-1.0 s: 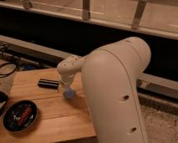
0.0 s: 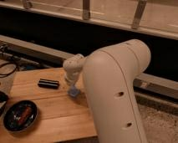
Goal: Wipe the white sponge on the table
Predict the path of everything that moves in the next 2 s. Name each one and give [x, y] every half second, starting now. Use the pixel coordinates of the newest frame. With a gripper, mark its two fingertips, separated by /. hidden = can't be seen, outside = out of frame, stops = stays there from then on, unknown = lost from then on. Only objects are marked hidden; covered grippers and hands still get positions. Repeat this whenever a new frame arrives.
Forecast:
bluish-white sponge: [74, 92] [76, 93] [76, 97] [72, 99] [70, 98]
robot's right gripper: [69, 87]/[69, 87] [71, 89]/[72, 88] [71, 92]/[73, 91] [67, 94]/[68, 93] [67, 94]/[67, 93]

